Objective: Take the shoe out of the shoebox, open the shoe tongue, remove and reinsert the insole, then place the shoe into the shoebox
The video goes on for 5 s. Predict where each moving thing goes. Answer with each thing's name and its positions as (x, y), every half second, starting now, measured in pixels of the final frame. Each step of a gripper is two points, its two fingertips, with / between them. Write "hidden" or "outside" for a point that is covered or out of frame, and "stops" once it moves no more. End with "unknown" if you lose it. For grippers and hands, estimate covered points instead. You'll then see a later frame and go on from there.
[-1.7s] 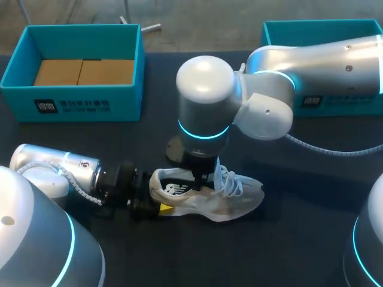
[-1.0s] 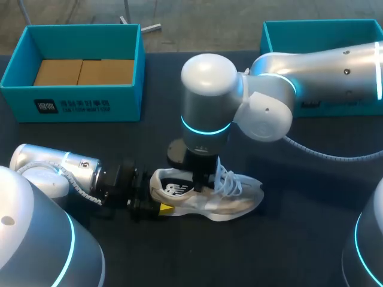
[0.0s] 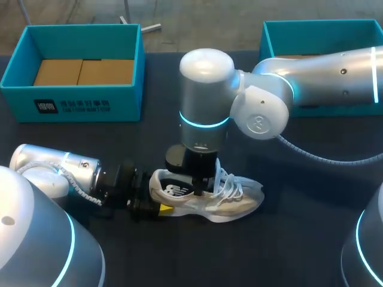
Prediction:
robot's right gripper: (200, 203)/(202, 195) (197, 197)/(197, 196) (200, 192)/(200, 192) (200, 188)/(200, 187) (203, 190)/(203, 189) (200, 190)/(200, 182) (198, 191)/(198, 181) (190, 186)/(191, 176) (183, 184)/(185, 175) (182, 181)/(182, 178) (184, 176)/(184, 175)

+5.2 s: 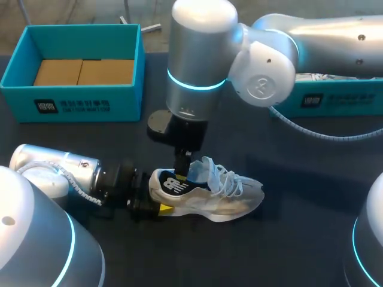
black insole with white logo: (206, 193) (206, 193) (206, 193) (206, 193) (206, 193) (206, 193) (206, 193) (205, 193) (205, 191) (201, 190) (194, 188)
robot's right gripper: (181, 179)/(184, 172) (177, 182)/(182, 173) (178, 186)/(184, 176) (181, 187)/(185, 181) (180, 186)/(183, 180) (181, 186)/(184, 181) (183, 188)/(186, 182) (182, 188)/(182, 187) (185, 186)/(185, 185) (185, 186)/(185, 185) (173, 183)/(173, 183)

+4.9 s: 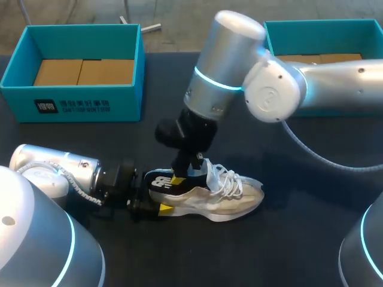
black insole with white logo: (194, 188) (194, 188) (194, 188) (190, 185) (187, 182) (184, 178) (180, 170) (174, 152) (188, 123) (192, 115) (212, 96)
robot's right gripper: (174, 183)/(174, 183) (176, 188)/(173, 180) (183, 187)/(179, 180) (184, 189)/(181, 183) (178, 187)/(178, 186) (172, 176)/(171, 175) (172, 173)/(172, 173) (161, 140)/(161, 139) (179, 116)/(179, 115) (184, 107)/(183, 106) (204, 85)/(204, 84)

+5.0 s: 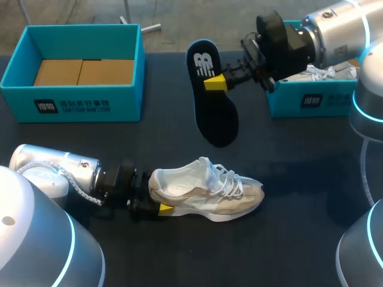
black insole with white logo: (212, 96) (223, 94) (234, 92) (245, 90) (256, 90) (267, 95) (272, 100) stops
robot's left gripper: (176, 184)/(173, 207) (176, 184)/(173, 207) (176, 184)/(173, 207) (176, 184)/(173, 207) (176, 184)/(173, 207) (176, 184)/(173, 207) (176, 184)/(173, 207) (175, 185)/(171, 210) (170, 183)/(167, 208) (166, 180)/(162, 205) (167, 179)/(161, 204)
robot's right gripper: (204, 85)/(204, 84) (208, 82)/(208, 81) (229, 68)/(229, 68) (236, 72)/(235, 72) (248, 68)/(247, 67) (260, 76)/(260, 75) (264, 82)/(264, 81) stops

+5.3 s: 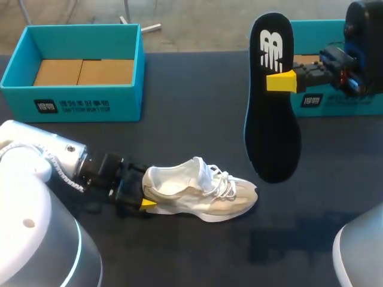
robot's left gripper: (162, 178)/(155, 203) (149, 175)/(141, 200) (148, 173)/(140, 198) (144, 171)/(137, 197) (144, 170)/(138, 196) (145, 168)/(140, 196) (156, 157)/(150, 186) (170, 150)/(164, 180) (182, 152)/(181, 180) (185, 161)/(185, 181) (185, 173)/(185, 177)

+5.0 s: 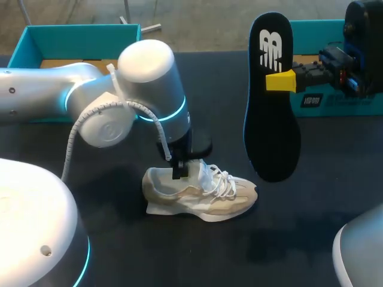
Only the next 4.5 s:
white and beige sneaker: (199, 193) (201, 192) (196, 189) (185, 193) (178, 206) (176, 217) (179, 224) (186, 223) (193, 220) (200, 217)
robot's left gripper: (185, 173)/(185, 177) (190, 171)/(190, 173) (188, 163)/(188, 165) (183, 165)/(181, 166) (183, 178)/(181, 179) (186, 188)/(184, 189) (191, 196)/(189, 197) (197, 198)/(195, 198) (208, 195)/(206, 196) (214, 193)/(211, 194)

